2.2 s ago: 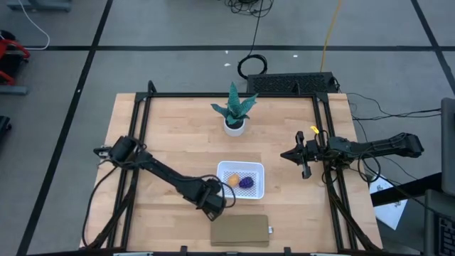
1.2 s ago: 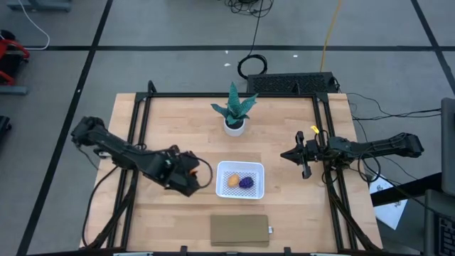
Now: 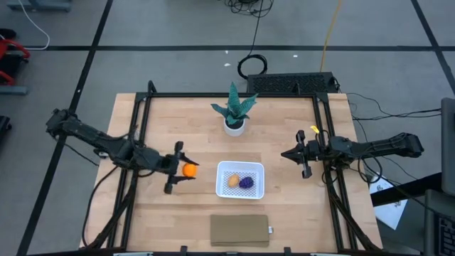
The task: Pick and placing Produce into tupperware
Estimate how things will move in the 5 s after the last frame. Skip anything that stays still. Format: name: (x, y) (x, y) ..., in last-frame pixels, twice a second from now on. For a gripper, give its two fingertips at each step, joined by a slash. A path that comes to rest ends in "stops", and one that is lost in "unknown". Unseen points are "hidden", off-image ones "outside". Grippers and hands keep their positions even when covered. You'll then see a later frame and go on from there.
orange fruit: (189, 170) (187, 157) (195, 152) (207, 155) (216, 162) (225, 169) hidden hidden hidden hidden hidden
robot's left gripper: (199, 166)/(197, 178) (193, 156)/(189, 167) (202, 145)/(201, 155) (219, 155)/(216, 165) (233, 164)/(230, 173) (235, 170)/(231, 179) (240, 170)/(233, 178) (240, 169)/(232, 175) (244, 172)/(236, 179) (238, 169)/(231, 177) (237, 170)/(230, 177)

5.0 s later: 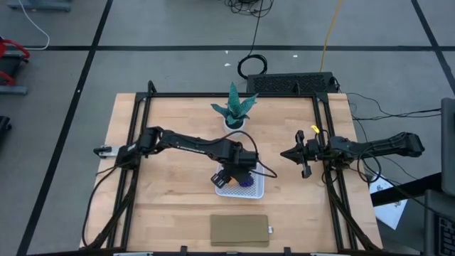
tan potato: (233, 181) (233, 181) (233, 181) (234, 181) (241, 185) stops

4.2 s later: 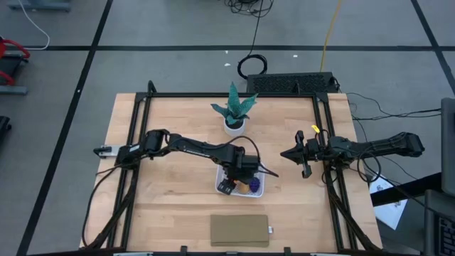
robot's left gripper: (239, 175)/(233, 185) (238, 172)/(232, 182) (241, 170)/(235, 181) (236, 173)/(235, 175) (237, 169)/(237, 169) (240, 146)/(240, 146) (226, 140)/(226, 140) (213, 134)/(213, 134) (190, 146)/(190, 146) (184, 151)/(184, 151) (184, 159)/(184, 159)

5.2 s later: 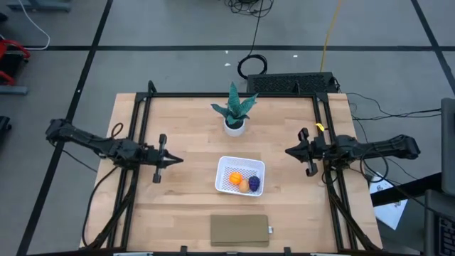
robot's left gripper: (184, 161)/(184, 161) (178, 164)/(178, 164) (175, 169)/(175, 169) (175, 170)/(175, 170) (174, 165)/(174, 165) (176, 163)/(176, 163) stops
robot's right gripper: (285, 151)/(285, 151) (288, 156)/(288, 156) (289, 161)/(289, 161) (288, 162)/(288, 162) (287, 159)/(287, 159) stops

